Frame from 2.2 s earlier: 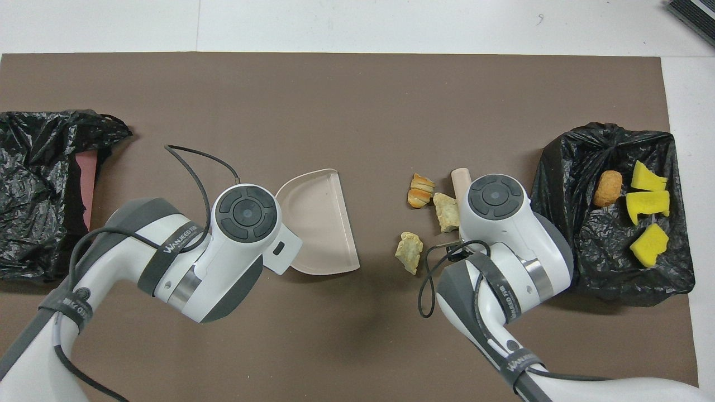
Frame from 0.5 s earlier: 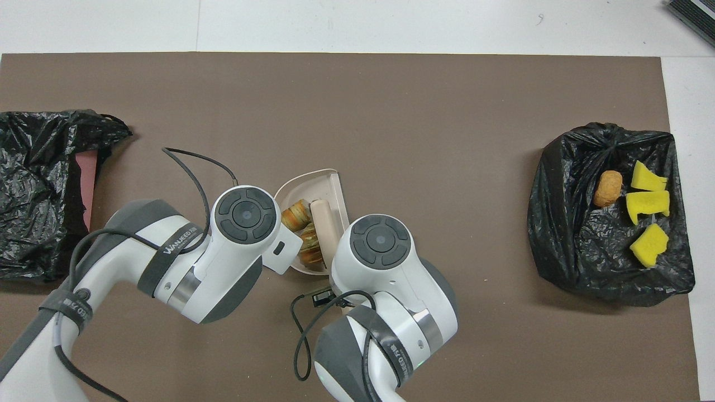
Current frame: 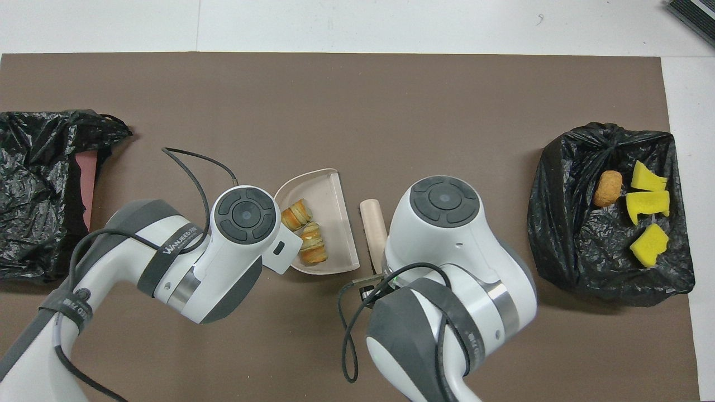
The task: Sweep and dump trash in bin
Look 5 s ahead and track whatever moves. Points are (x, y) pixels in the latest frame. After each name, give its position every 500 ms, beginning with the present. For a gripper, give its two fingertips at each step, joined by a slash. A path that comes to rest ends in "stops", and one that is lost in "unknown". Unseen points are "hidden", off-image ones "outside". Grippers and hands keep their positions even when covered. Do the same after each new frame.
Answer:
beige dustpan: (309, 227) (309, 228) (308, 236) (308, 241) (308, 241) (308, 241) (307, 237) (304, 232) (225, 220) (128, 210) (39, 201)
beige hand brush: (384, 276) (438, 289) (461, 311) (451, 295) (391, 280) (356, 279) (348, 284) (363, 288) (362, 299) (343, 313) (320, 322)
orange striped croissant piece: (295, 216) (296, 217) (296, 225) (296, 230) (296, 230) (295, 229) (294, 225) (292, 221) (215, 206) (124, 197) (37, 190)
golden ridged pastry piece: (311, 245) (312, 246) (312, 254) (312, 259) (312, 259) (306, 258) (302, 255) (301, 251) (219, 241) (128, 233) (42, 226)
pale yellow bread chunk: hidden (399, 254) (399, 254) (399, 254) (363, 252) (334, 252) (325, 254) (332, 255) (254, 247) (164, 236) (75, 224)
robot's left gripper: (246, 243)/(244, 229) (246, 244)/(244, 230) (245, 255)/(244, 241) (245, 256)/(243, 242) (245, 256)/(243, 242) (245, 256)/(243, 242) (245, 253)/(243, 239) (232, 236)/(231, 222) (161, 220)/(162, 205) (48, 223)/(48, 207) outside
robot's right gripper: (400, 303)/(387, 306) (452, 315)/(439, 316) (479, 350)/(467, 350) (459, 322)/(448, 322) (392, 303)/(381, 304) (340, 305)/(329, 305) (353, 313)/(341, 313) (391, 320)/(378, 321) (397, 326)/(384, 327) (346, 347)/(333, 348) (325, 350)/(313, 350)

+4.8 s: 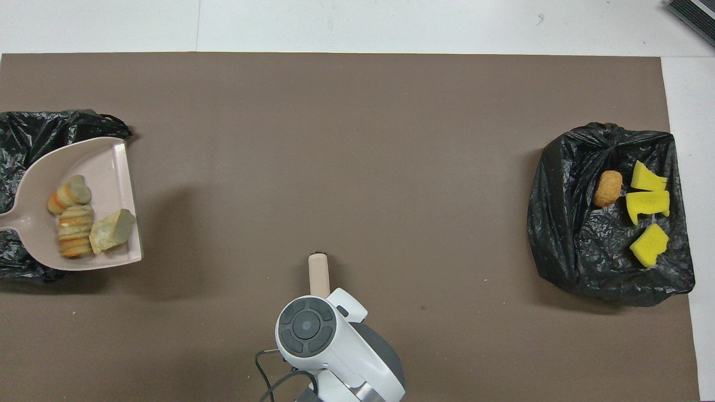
beige dustpan: (69, 207) (4, 195) (0, 207) hidden hidden hidden hidden (5, 176) (94, 153) (188, 134) (270, 133)
orange striped croissant piece: (68, 195) (2, 185) hidden hidden (40, 242) (40, 242) (40, 242) (40, 242) (40, 242) (40, 242) hidden
golden ridged pastry piece: (75, 231) (4, 220) hidden hidden hidden (17, 217) (17, 217) (17, 217) hidden hidden (17, 217)
pale yellow bread chunk: (112, 230) (33, 218) (2, 213) (6, 227) hidden (27, 181) (27, 181) (27, 181) hidden hidden (27, 181)
robot's left gripper: outside outside outside outside outside outside outside outside (30, 192)/(18, 177) (166, 192)/(152, 184) (273, 192)/(258, 190)
robot's right gripper: (330, 352)/(318, 354) (323, 348)/(312, 348) (337, 336)/(294, 337) (385, 297)/(334, 302) (457, 248)/(404, 261) (556, 206)/(499, 219) (636, 186)/(573, 194) (702, 192)/(638, 188) outside/(656, 203) (713, 211)/(647, 207) (713, 211)/(647, 207)

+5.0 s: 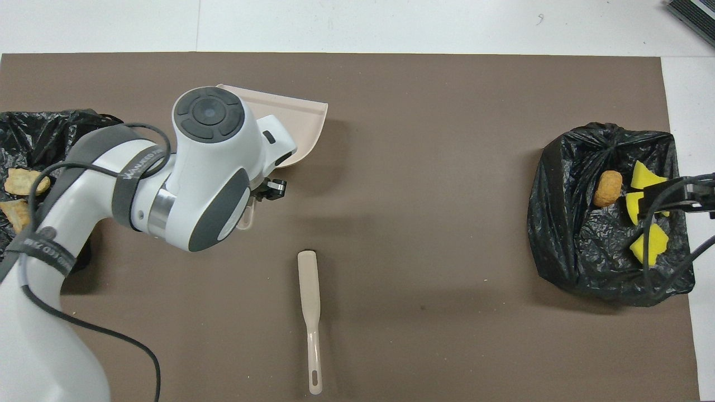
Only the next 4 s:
beige dustpan: (269, 133) (293, 126) (301, 130) (305, 137) stops
robot's left gripper: (271, 192)/(256, 190) (299, 178)/(285, 178) (308, 182)/(295, 182) (318, 178)/(285, 177) (270, 163)/(220, 157) (149, 181)/(88, 168) (113, 186)/(51, 175) (104, 191)/(41, 181) (83, 191)/(19, 184)

